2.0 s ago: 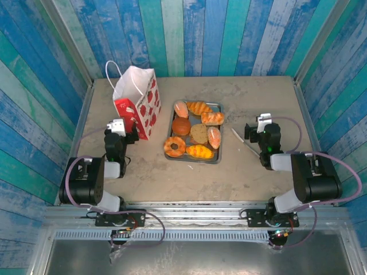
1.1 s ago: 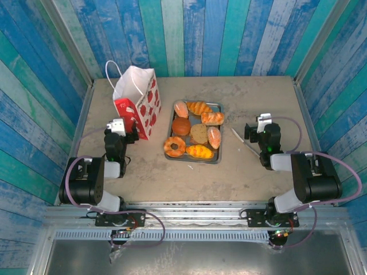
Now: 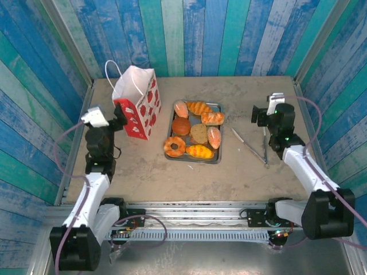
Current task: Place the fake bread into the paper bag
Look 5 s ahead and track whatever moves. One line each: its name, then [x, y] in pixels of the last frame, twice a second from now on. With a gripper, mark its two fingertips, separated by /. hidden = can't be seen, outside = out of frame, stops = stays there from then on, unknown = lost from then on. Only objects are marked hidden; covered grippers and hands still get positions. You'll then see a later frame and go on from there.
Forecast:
red and white paper bag: [138, 102] [138, 102] [138, 102] [138, 102] [131, 109] [134, 114] [136, 118] [138, 122] stops
robot's left gripper: [98, 110]/[119, 104] [91, 84]/[111, 77] [108, 90]/[120, 87] [116, 89]/[116, 89] [114, 95]/[114, 95] [120, 109]/[120, 109] [111, 108]/[126, 105] [98, 103]/[118, 100] stops
robot's right gripper: [255, 107]/[277, 107] [252, 126]/[274, 125] [250, 131]/[271, 130] [251, 131]/[273, 130] [253, 132]/[275, 131] [256, 136]/[278, 136] [253, 149]/[274, 151] [250, 155]/[271, 158] [244, 157]/[264, 161] [240, 160]/[261, 162] [239, 152]/[259, 154]

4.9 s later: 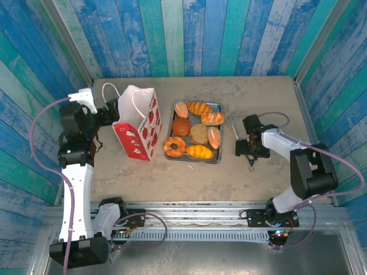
metal tongs with white tips: [249, 146] [248, 145] [252, 141] [255, 135] [250, 132] [231, 118] [213, 109] [208, 110] [206, 110] [205, 111] [209, 102]
striped orange croissant: [199, 108] [199, 108] [199, 108] [199, 108] [199, 108] [199, 108] [199, 108] [199, 108] [199, 108] [198, 107] [198, 94]
robot's left gripper: [95, 104]/[116, 100] [95, 104]/[116, 100] [94, 105]/[115, 102] [92, 108]/[114, 102] [89, 108]/[107, 99] [99, 121]/[112, 111] stops
robot's right gripper: [239, 153]/[259, 155] [239, 150]/[257, 152] [247, 147]/[258, 149] [250, 138]/[261, 139] [245, 138]/[256, 137] [228, 124]/[238, 120] [212, 114]/[220, 107] [210, 116]/[219, 107] [209, 118]/[218, 109] [209, 116]/[216, 109] [211, 110]/[217, 104]

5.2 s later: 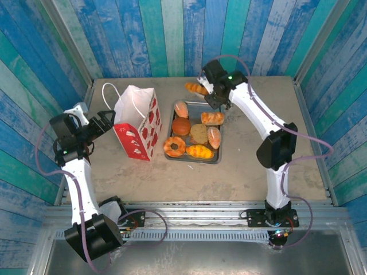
metal tongs with white tips: [210, 98] [218, 96] [198, 103] [175, 109] [145, 117] [136, 121] [140, 122] [144, 123] [153, 108] [193, 106] [212, 113]
striped orange croissant: [198, 89] [201, 78] [176, 81] [150, 85] [121, 95] [116, 106] [128, 117] [140, 127] stops
robot's left gripper: [100, 122]/[114, 112] [107, 119]/[116, 112] [115, 111]/[119, 108] [116, 106]/[117, 106] [114, 110]/[114, 110] [112, 111]/[113, 111] [112, 111]/[112, 111] [111, 111]/[112, 111] [111, 113]/[112, 111] [102, 114]/[112, 106] [89, 114]/[107, 106]
robot's right gripper: [213, 103]/[220, 97] [217, 101]/[225, 97] [205, 106]/[211, 104] [174, 118]/[180, 114] [139, 128]/[145, 124] [139, 128]/[146, 123] [146, 131]/[154, 127] [146, 132]/[158, 125] [143, 124]/[155, 116] [192, 107]/[205, 101] [215, 125]/[227, 122]

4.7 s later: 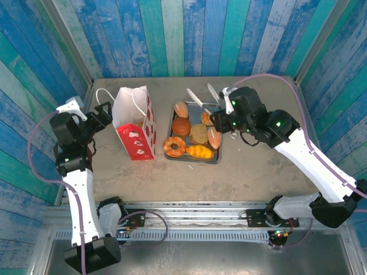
metal tongs with white tips: [215, 109] [211, 115] [202, 114] [194, 112] [192, 113] [193, 112] [197, 106] [200, 102] [197, 105] [181, 110] [153, 114]
floured oval bread roll: [181, 109] [181, 109] [181, 109] [181, 109] [181, 109] [182, 108] [183, 98] [185, 88] [178, 83] [156, 84] [129, 92]
robot's left gripper: [93, 113]/[109, 104] [90, 117]/[108, 109] [90, 121]/[109, 114] [90, 122]/[109, 115] [90, 122]/[109, 115] [90, 123]/[109, 115] [90, 123]/[109, 114] [94, 122]/[111, 112] [101, 118]/[115, 109] [105, 113]/[116, 105] [108, 112]/[116, 106]
robot's right gripper: [211, 117]/[223, 113] [209, 127]/[221, 123] [199, 118]/[210, 116] [192, 118]/[201, 117] [191, 120]/[200, 118] [192, 119]/[199, 118] [195, 111]/[201, 110] [200, 107]/[206, 106] [199, 109]/[206, 108] [181, 118]/[187, 115] [149, 125]/[155, 121]

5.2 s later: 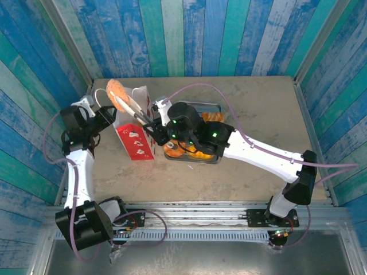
metal tongs with white tips: [142, 116] [145, 123] [149, 123] [150, 119] [148, 116] [154, 106] [187, 89] [231, 111] [235, 140] [228, 141] [225, 141]
floured oval bread roll: [118, 96] [124, 104] [131, 105] [147, 121] [147, 121] hidden [147, 121] stops
robot's left gripper: [109, 112]/[116, 107] [110, 114]/[116, 109] [109, 114]/[116, 109] [108, 115]/[117, 108] [107, 114]/[118, 107] [105, 115]/[119, 107] [105, 117]/[119, 109] [105, 120]/[120, 113] [108, 125]/[122, 118] stops
robot's right gripper: [144, 127]/[150, 123] [146, 131]/[152, 127] [150, 131]/[159, 126] [148, 128]/[159, 122] [146, 125]/[157, 119] [149, 116]/[159, 110] [182, 98]/[193, 94] [225, 117]/[236, 116] [231, 146]/[242, 144] [226, 148]/[237, 146] [223, 148]/[234, 146]

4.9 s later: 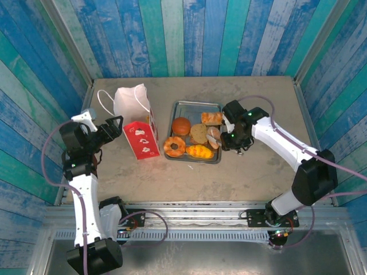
metal tongs with white tips: [225, 141] [224, 142] [227, 134] [220, 126] [186, 119] [155, 117] [146, 120] [150, 121] [156, 119] [173, 115] [190, 110]
floured oval bread roll: [214, 137] [214, 137] [214, 124] [202, 107] [161, 98] [128, 96] [123, 100] [138, 109] [148, 120] stops
robot's left gripper: [108, 125]/[122, 118] [107, 125]/[121, 118] [104, 124]/[118, 116] [105, 116]/[115, 106] [109, 110]/[115, 104] [111, 110]/[115, 105] [113, 112]/[115, 109] [113, 112]/[116, 109] [112, 113]/[116, 108] [109, 112]/[117, 104] [109, 117]/[119, 111]
robot's right gripper: [223, 148]/[234, 146] [223, 148]/[232, 146] [227, 142]/[235, 141] [219, 132]/[227, 130] [191, 124]/[198, 119] [154, 126]/[161, 120] [147, 127]/[154, 121] [153, 128]/[162, 122] [150, 126]/[161, 118] [151, 121]/[162, 113] [182, 120]/[193, 113]

